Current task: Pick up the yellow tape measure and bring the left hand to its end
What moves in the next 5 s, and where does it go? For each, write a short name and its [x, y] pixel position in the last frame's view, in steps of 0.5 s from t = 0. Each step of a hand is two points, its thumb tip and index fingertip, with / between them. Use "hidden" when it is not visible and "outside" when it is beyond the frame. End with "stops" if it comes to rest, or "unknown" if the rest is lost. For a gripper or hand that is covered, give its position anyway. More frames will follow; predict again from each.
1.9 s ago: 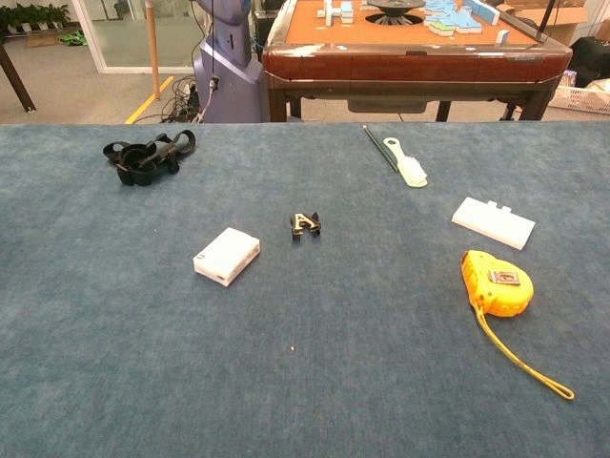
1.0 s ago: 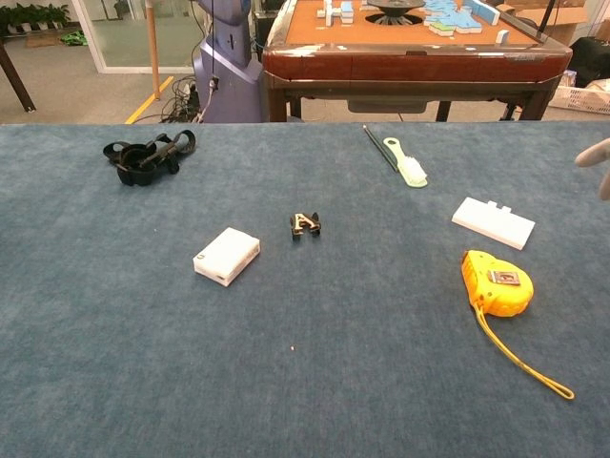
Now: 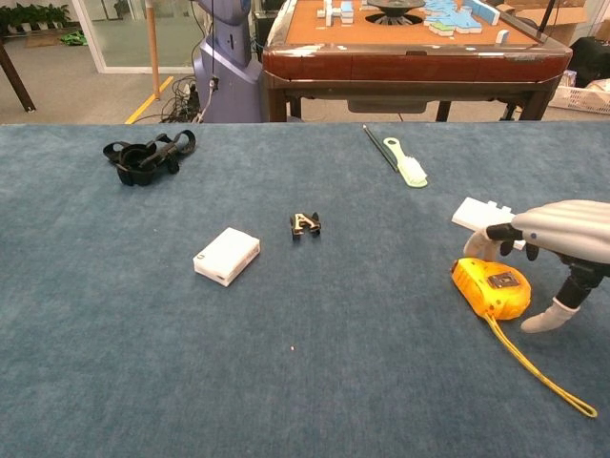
yellow tape measure: [493, 288] [483, 305] [482, 303] [475, 291] [474, 288] [474, 289] [463, 286] [398, 235] [327, 188] [273, 174] [242, 177]
left robot hand: outside outside outside outside outside outside outside outside [74, 177]/[78, 108] [133, 179]/[126, 110] [158, 177]/[147, 112]
right robot hand: [522, 327]/[465, 254] [483, 334]/[421, 255] [503, 327]/[444, 251] [498, 316]/[444, 243] [488, 319]/[436, 249] [485, 316]/[441, 260] [471, 312]/[433, 264] [405, 263]/[375, 211] [331, 217]/[314, 162] [274, 203]/[270, 148] [242, 205]/[246, 152]

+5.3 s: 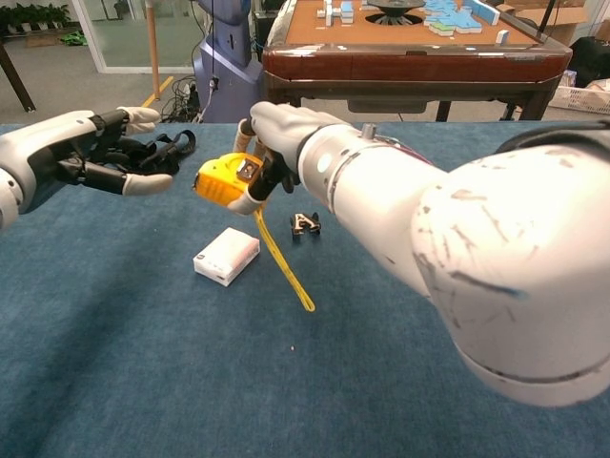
yellow tape measure: [230, 180] [218, 185] [212, 187] [212, 191] [215, 195] [217, 198] [220, 197] [224, 199] [228, 200] [239, 198] [273, 197]
left robot hand: [171, 180]/[159, 116] [180, 183]/[166, 118] [182, 188]/[167, 125] [180, 190]/[163, 129] [173, 188]/[155, 129] [159, 179]/[138, 123] [149, 177]/[148, 150] [133, 170]/[139, 158] [124, 167]/[132, 165] [112, 167]/[120, 168] [86, 167]/[95, 168]
right robot hand: [229, 207]/[235, 156] [214, 210]/[224, 159] [206, 213]/[217, 162] [207, 216]/[217, 166] [212, 220]/[221, 170] [214, 222]/[223, 173] [217, 222]/[225, 172] [220, 224]/[228, 174] [224, 224]/[233, 175] [237, 222]/[243, 173] [272, 222]/[271, 173]

